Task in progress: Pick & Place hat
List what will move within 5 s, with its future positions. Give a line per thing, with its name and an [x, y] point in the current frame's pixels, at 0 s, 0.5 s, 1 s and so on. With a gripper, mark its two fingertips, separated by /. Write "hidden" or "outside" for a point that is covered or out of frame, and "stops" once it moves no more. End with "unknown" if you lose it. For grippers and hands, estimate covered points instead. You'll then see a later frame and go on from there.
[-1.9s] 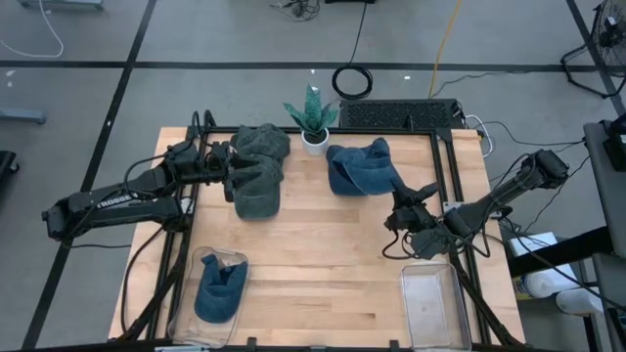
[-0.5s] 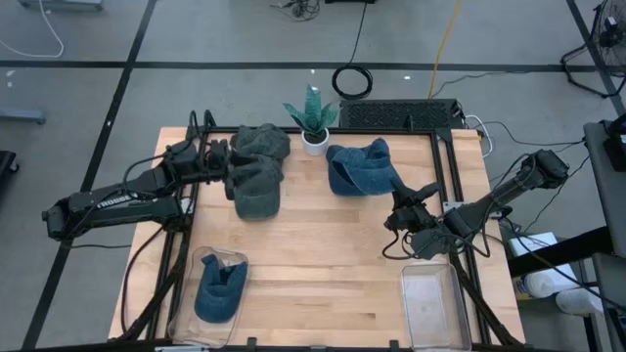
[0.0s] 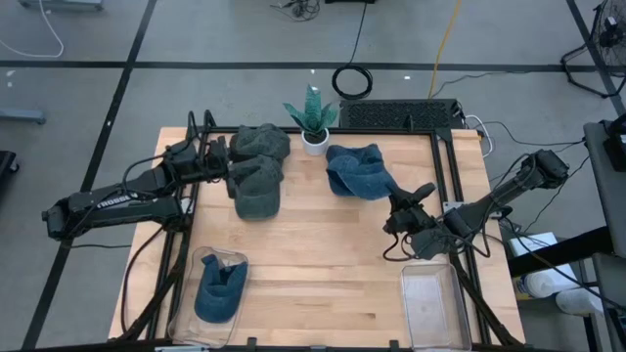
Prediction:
blue baseball cap: [361, 175] [339, 201] [334, 206] [329, 211] [326, 215] [326, 217] [323, 215] [322, 214] [321, 214] [319, 214] [319, 219]
robot's left gripper: [257, 154]/[260, 166] [269, 163]/[270, 172] [287, 177]/[288, 189] [292, 196]/[289, 210] [294, 212]/[292, 228] [305, 198]/[307, 214] [305, 184]/[310, 201] [303, 177]/[309, 194] [297, 173]/[305, 188] [289, 169]/[298, 180] [282, 165]/[293, 177]
robot's right gripper: [387, 183]/[387, 183] [367, 202]/[367, 202] [360, 212]/[360, 212] [360, 212]/[360, 212] [359, 214]/[359, 214] [358, 219]/[358, 219] [357, 220]/[357, 220] [357, 220]/[357, 220] [356, 229]/[356, 229] stops

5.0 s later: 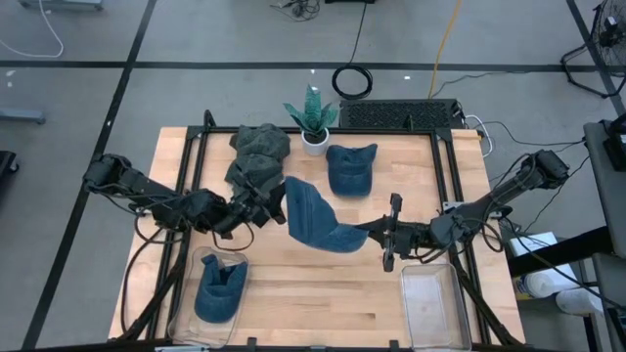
blue baseball cap: [319, 219] [322, 225] [324, 235] [322, 237] [320, 239] [309, 243] [299, 248] [288, 254] [276, 270] [266, 280] [263, 284]
robot's left gripper: [282, 165]/[293, 177] [289, 171]/[299, 185] [300, 189]/[306, 205] [304, 211]/[305, 228] [308, 211]/[308, 220] [293, 190]/[294, 191] [295, 198]/[295, 200] [298, 243]/[298, 244] [290, 259]/[289, 261] [281, 271]/[280, 272] [282, 278]/[281, 280]
robot's right gripper: [356, 230]/[356, 230] [356, 235]/[356, 235] [356, 238]/[356, 238] [356, 238]/[356, 238] [356, 237]/[356, 237] [356, 240]/[356, 235] [351, 235]/[353, 215] [337, 243]/[333, 223] [323, 254]/[315, 236] [319, 263]/[308, 245] [312, 267]/[302, 248]

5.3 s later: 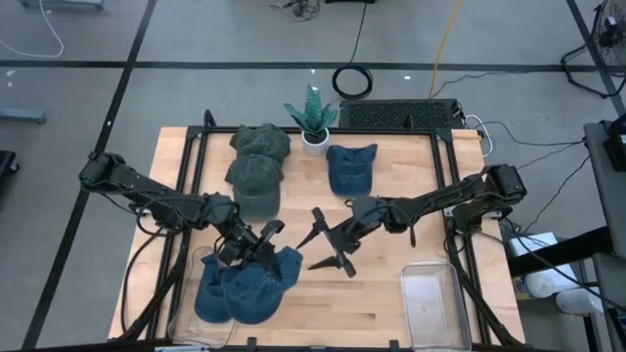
blue baseball cap: [260, 286] [254, 292] [275, 292] [274, 293] [275, 292] [281, 287] [292, 280] [303, 272] [319, 285] [334, 298] [349, 311]
robot's left gripper: [278, 283]/[277, 284] [270, 290]/[269, 291] [302, 292]/[301, 293] [300, 291]/[299, 292] [301, 289]/[300, 290] [313, 248]/[308, 259] [312, 219]/[306, 243] [293, 188]/[294, 211] [295, 198]/[294, 218] [314, 240]/[306, 257] [326, 261]/[313, 275]
robot's right gripper: [307, 270]/[297, 251] [313, 276]/[300, 258] [312, 274]/[299, 256] [317, 282]/[305, 267] [315, 278]/[314, 277] [326, 277]/[326, 277] [334, 282]/[334, 282] [338, 283]/[338, 283] [338, 281]/[338, 281] [353, 302]/[353, 302] [366, 317]/[366, 317]

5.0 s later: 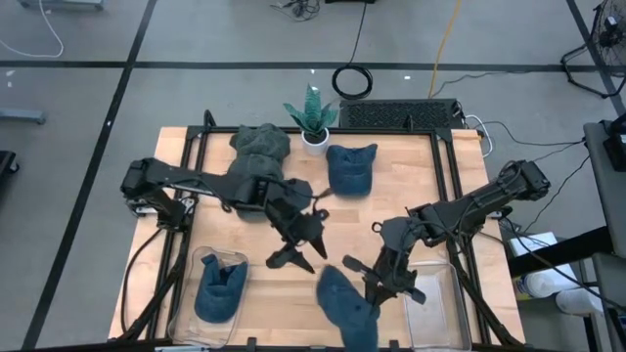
blue baseball cap: [349, 311] [352, 301] [354, 291] [357, 283] [363, 283] [372, 291] [369, 291] [371, 288] [370, 284] [361, 278] [358, 279]
robot's left gripper: [326, 261]/[313, 275] [339, 281]/[323, 292] [335, 278]/[319, 288] [340, 264]/[324, 274] [339, 266]/[321, 275] [347, 247]/[330, 256] [347, 259]/[331, 266] [347, 266]/[333, 273] [356, 267]/[355, 270] [347, 262]/[347, 262] [326, 244]/[326, 244]
robot's right gripper: [366, 317]/[366, 317] [370, 322]/[370, 322] [357, 293]/[357, 293] [367, 267]/[367, 267] [371, 265]/[371, 265] [380, 276]/[380, 276] [378, 273]/[378, 273] [374, 268]/[374, 268] [370, 259]/[370, 259] [371, 259]/[371, 259] [372, 264]/[372, 264]

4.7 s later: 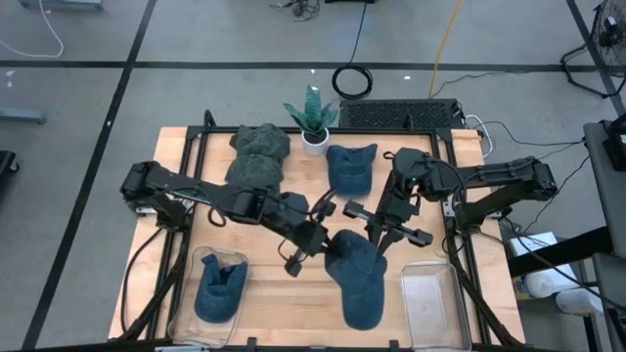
blue baseball cap: [358, 276] [358, 281] [355, 274] [353, 270] [352, 274] [349, 275] [344, 264] [339, 254] [328, 248] [314, 243] [267, 233]
robot's left gripper: [339, 254]/[339, 254] [322, 251]/[322, 252] [334, 255]/[334, 257] [345, 240]/[341, 261] [334, 252]/[330, 277] [336, 257]/[334, 284] [327, 272]/[323, 299] [335, 242]/[336, 267] [335, 241]/[334, 258] [315, 241]/[316, 242] [270, 227]/[270, 228]
robot's right gripper: [374, 263]/[374, 263] [367, 262]/[367, 262] [363, 255]/[363, 255] [359, 252]/[359, 252] [359, 252]/[359, 252] [355, 250]/[355, 250] [352, 248]/[352, 248] [349, 247]/[349, 247] [350, 250]/[350, 250] [334, 236]/[328, 228] [346, 230]/[334, 209]

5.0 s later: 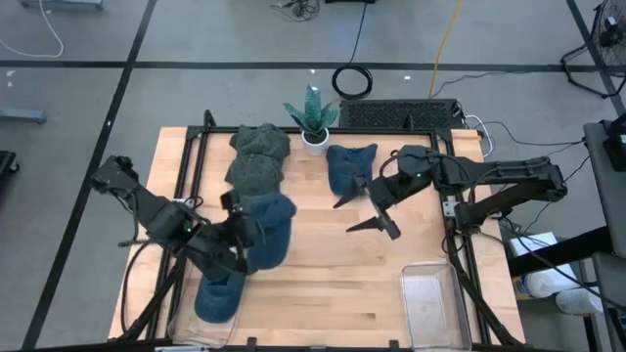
blue baseball cap: [267, 233] [225, 271] [220, 282] [214, 294] [213, 295] [210, 295] [209, 294] stops
clear plastic bin: [209, 297] [209, 297] [209, 297] [209, 297] [209, 296] [204, 295] [201, 294] stops
robot's left gripper: [270, 227]/[270, 228] [229, 260]/[230, 261] [218, 285]/[219, 286] [222, 292]/[222, 293] [219, 290]/[219, 290] [218, 293]/[218, 293] [222, 293]/[224, 299] [220, 278]/[224, 287] [232, 292]/[234, 302] [218, 278]/[223, 286] [220, 278]/[224, 286]

